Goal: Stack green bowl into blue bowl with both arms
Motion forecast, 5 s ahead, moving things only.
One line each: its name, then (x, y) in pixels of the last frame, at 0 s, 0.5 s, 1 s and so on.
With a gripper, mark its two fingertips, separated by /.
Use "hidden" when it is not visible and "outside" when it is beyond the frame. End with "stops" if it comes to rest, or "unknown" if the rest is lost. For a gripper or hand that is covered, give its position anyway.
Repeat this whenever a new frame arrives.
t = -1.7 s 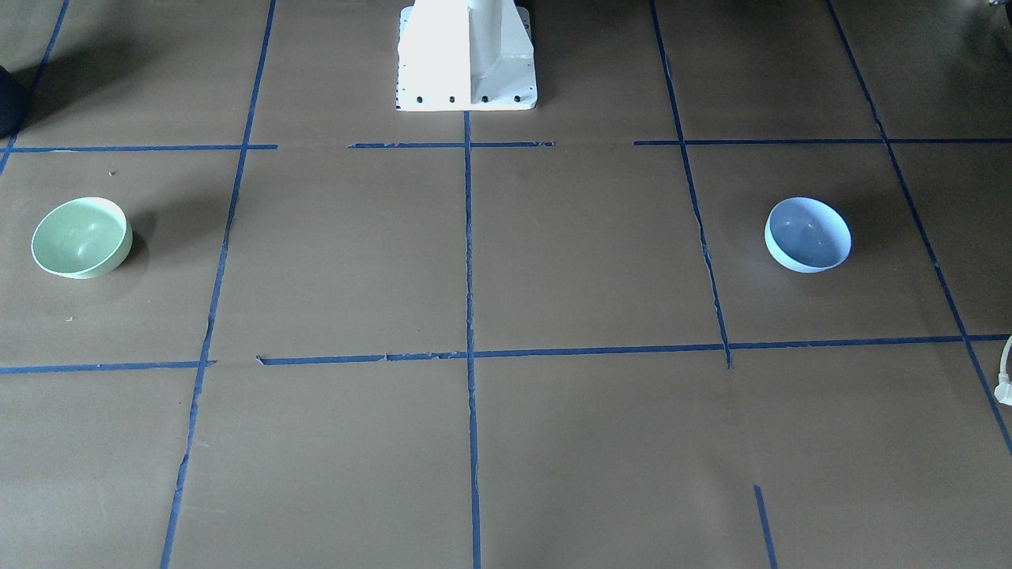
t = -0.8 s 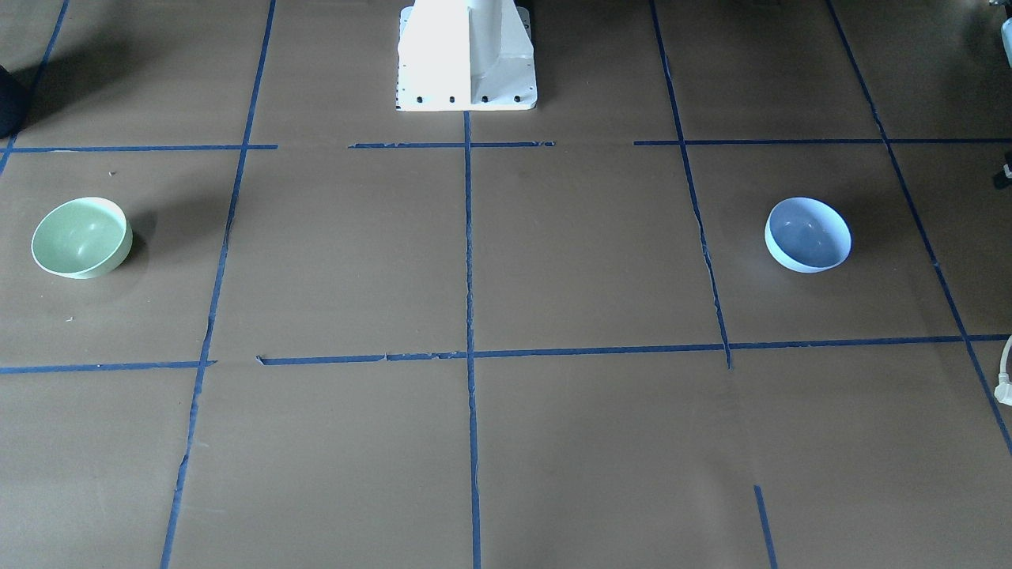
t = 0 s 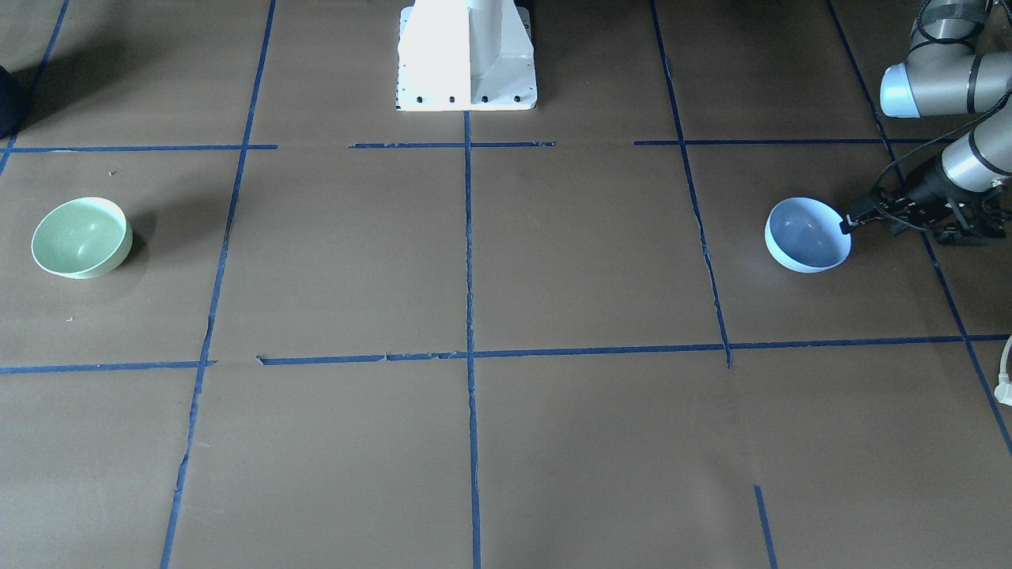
blue bowl: (808, 236) (773, 239) (738, 242) (619, 237) (476, 228) (466, 233) stops
green bowl: (82, 239) (82, 239) (82, 239) (82, 239) (82, 239) (82, 239) (82, 239) (85, 239) (99, 241) (112, 243) (258, 225)
robot's left gripper: (885, 232)/(840, 230) (848, 236)/(816, 235) (790, 248)/(788, 248) (586, 235)/(583, 235) (509, 230)/(507, 230) (498, 235)/(496, 235) (508, 231)/(480, 229) (535, 207)/(483, 201) (538, 207)/(487, 200) (539, 206)/(487, 199) (564, 180)/(513, 169)
robot's right gripper: outside outside outside outside outside outside outside (34, 242)/outside (61, 235)/(10, 246) (60, 249)/(44, 252) (202, 244)/(200, 245)

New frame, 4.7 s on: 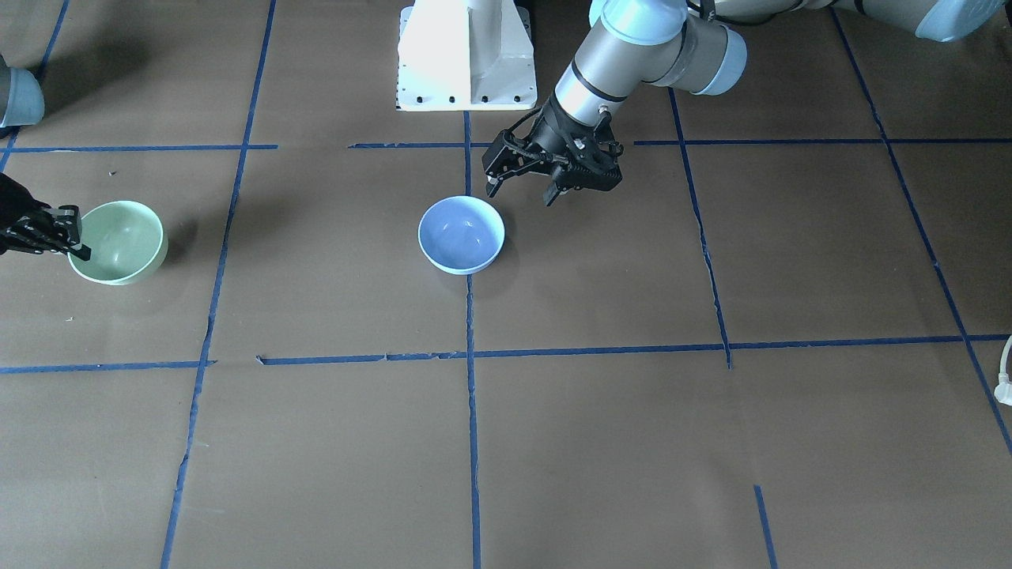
green bowl: (117, 243) (330, 216) (441, 206) (465, 212) (463, 222) (462, 231) stops
robot's left gripper: (540, 201)/(488, 193) (587, 169)/(537, 158) (615, 164)/(566, 154) (618, 165)/(569, 155) (618, 167)/(570, 158) (619, 168)/(570, 159) (663, 179)/(614, 173) (783, 228)/(728, 217) (997, 237)/(931, 221) outside/(1000, 177) outside/(992, 170)
robot's right gripper: (84, 253)/(77, 255) (288, 232)/(286, 233) (423, 214)/(421, 214) (432, 217)/(429, 218) (430, 230)/(426, 230) (414, 223)/(371, 225) (249, 228)/(193, 231) outside outside outside outside

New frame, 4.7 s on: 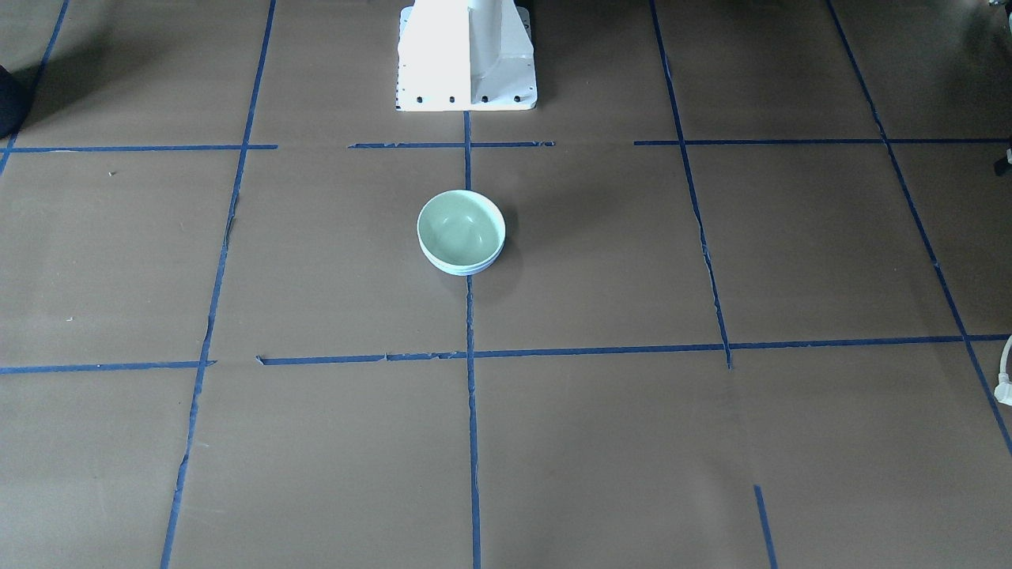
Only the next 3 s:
robot's left gripper: outside/(994, 173) outside/(991, 168) outside/(991, 162) outside/(990, 155) outside/(989, 143) stops

